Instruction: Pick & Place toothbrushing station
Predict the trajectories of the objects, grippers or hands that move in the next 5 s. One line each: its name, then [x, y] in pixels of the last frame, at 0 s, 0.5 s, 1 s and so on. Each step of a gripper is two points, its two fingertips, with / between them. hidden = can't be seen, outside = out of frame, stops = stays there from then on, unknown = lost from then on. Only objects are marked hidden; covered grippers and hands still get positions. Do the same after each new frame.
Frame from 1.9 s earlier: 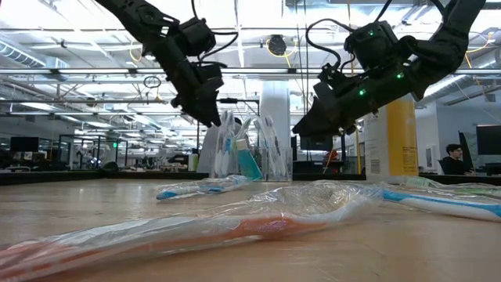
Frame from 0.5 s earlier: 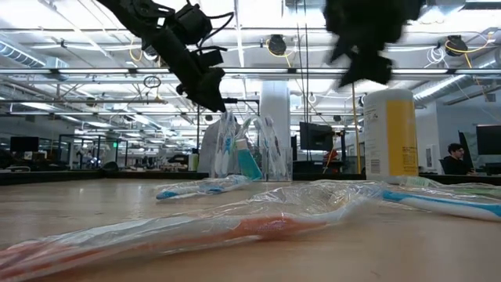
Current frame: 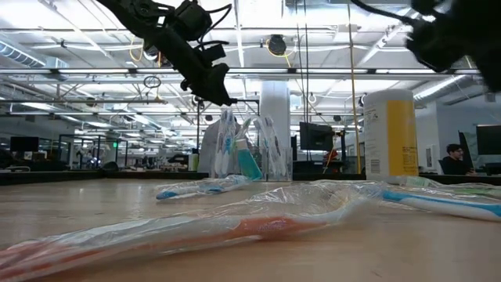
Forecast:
teal mouthwash bottle: hidden hidden hidden [476, 166] [355, 158] [273, 81] [256, 119] [255, 128] [257, 143] [260, 158] [262, 161]
robot's left gripper: [222, 104]/[230, 104] [222, 103]/[230, 103] [222, 104]/[230, 104] [222, 103]/[231, 103] [224, 101]/[232, 101] [203, 77]/[212, 79] [199, 82]/[207, 85] [197, 84]/[206, 86] stops
robot's right gripper: [498, 94]/outside outside outside outside [342, 138]/[347, 142] [275, 62]/[278, 64] [255, 101]/[258, 102] [254, 112]/[256, 113] [257, 125]/[259, 125] [259, 136]/[262, 136] [259, 128]/[265, 129]

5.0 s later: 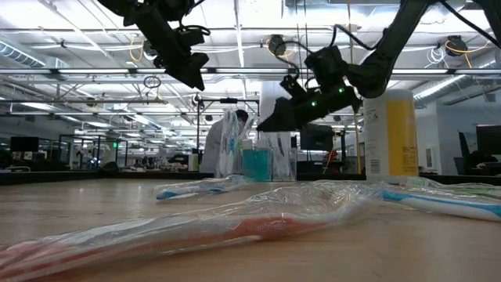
wrapped green toothbrush: [458, 188] [458, 188] [458, 188] [458, 188] [458, 189] [450, 185] [386, 141] [331, 112] [306, 110] [289, 117] [288, 131]
robot's left gripper: [195, 86]/[204, 89] [195, 86]/[203, 89] [195, 87]/[204, 89] [200, 87]/[208, 88] [204, 81]/[212, 83] stops
robot's right gripper: [259, 128]/[265, 129] [259, 100]/[260, 104] [358, 136]/[364, 139] [425, 149]/[435, 149] [447, 192]/[456, 194] [455, 197]/[456, 197] [356, 131]/[356, 131] [301, 63]/[302, 63] [290, 69]/[290, 69] [289, 98]/[289, 98] [290, 107]/[290, 107]

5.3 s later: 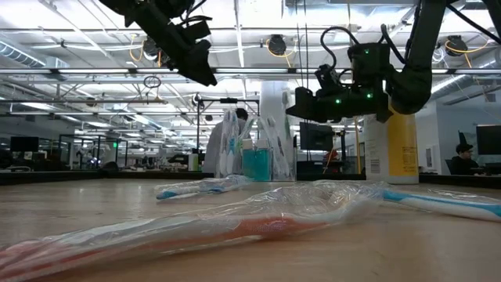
robot's left gripper: [209, 84]/[216, 84] [226, 84]/[229, 82] [244, 118]/[247, 122] [248, 129]/[248, 129] [250, 138]/[250, 138] [246, 141]/[246, 141] [248, 139]/[248, 139] [244, 127]/[244, 127] [236, 101]/[237, 101] [217, 118]/[217, 118] [213, 109]/[218, 105]
robot's right gripper: [289, 110]/[290, 111] [286, 114]/[293, 115] [286, 114]/[293, 115] [286, 114]/[293, 114] [286, 114]/[293, 114] [286, 114]/[293, 114] [286, 114]/[293, 114] [286, 114]/[293, 114] [280, 112]/[287, 113] [286, 78]/[290, 80] [286, 69]/[289, 73]

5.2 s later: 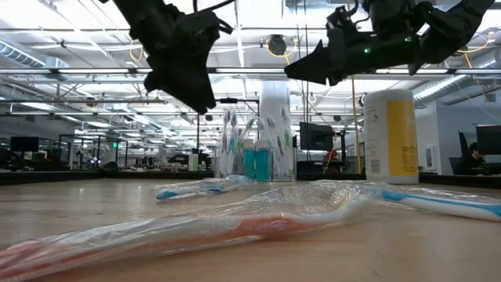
wrapped blue toothbrush: [203, 187] [203, 187] [203, 187] [205, 187] [206, 187] [206, 187] [212, 173] [223, 150] [229, 128] [231, 107] [231, 106]
robot's left gripper: [207, 112]/[215, 107] [211, 133]/[219, 127] [229, 164]/[237, 159] [231, 179]/[239, 175] [232, 187]/[239, 184] [232, 187]/[239, 184] [240, 182]/[241, 182] [249, 139]/[249, 139] [246, 83]/[246, 83] [242, 50]/[242, 50] [237, 73]/[237, 73]

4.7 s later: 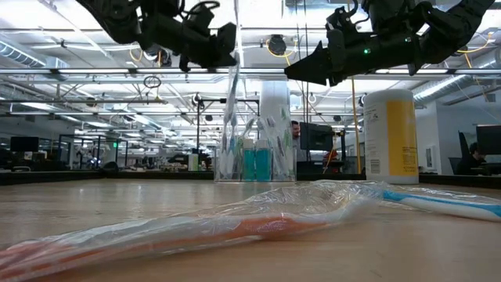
wrapped blue toothbrush: [232, 98] [231, 112] [231, 126] [229, 138] [225, 143] stops
robot's left gripper: [236, 60]/[236, 60] [240, 86]/[240, 86] [238, 103]/[238, 103] [230, 112]/[230, 112] [223, 123]/[224, 124] [215, 112]/[221, 118] [213, 90]/[224, 102] [224, 58]/[235, 72] [213, 95]/[219, 99] [207, 103]/[206, 106] [210, 102]/[207, 105]
robot's right gripper: [286, 70]/[289, 74] [286, 71]/[289, 74] [286, 72]/[289, 75] [286, 72]/[289, 75] [286, 72]/[289, 76] [286, 72]/[289, 76] [286, 72]/[289, 76] [286, 72]/[289, 76] [287, 73]/[290, 77] [284, 35]/[286, 41] [318, 65]/[323, 74]

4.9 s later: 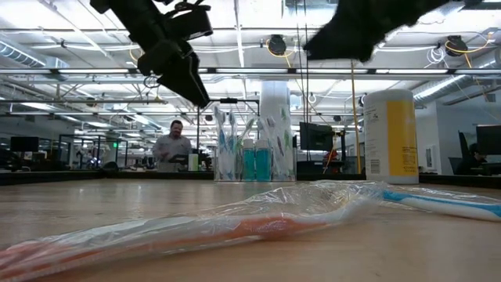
wrapped blue toothbrush: hidden hidden hidden hidden hidden hidden hidden hidden [447, 137] [358, 110] [314, 89]
robot's left gripper: [209, 102]/[206, 105] [219, 98]/[221, 102] [222, 94]/[225, 99] [230, 92]/[231, 95] [230, 93]/[231, 95] [230, 93]/[231, 95] [230, 93]/[231, 95] [230, 93]/[231, 95] [230, 93]/[231, 94] [223, 101]/[223, 103] [197, 90]/[203, 96]
robot's right gripper: [304, 46]/[308, 55] [418, 111]/[430, 129] outside outside outside outside outside outside [473, 137]/[473, 137] [353, 113]/[353, 113] [301, 78]/[302, 78]

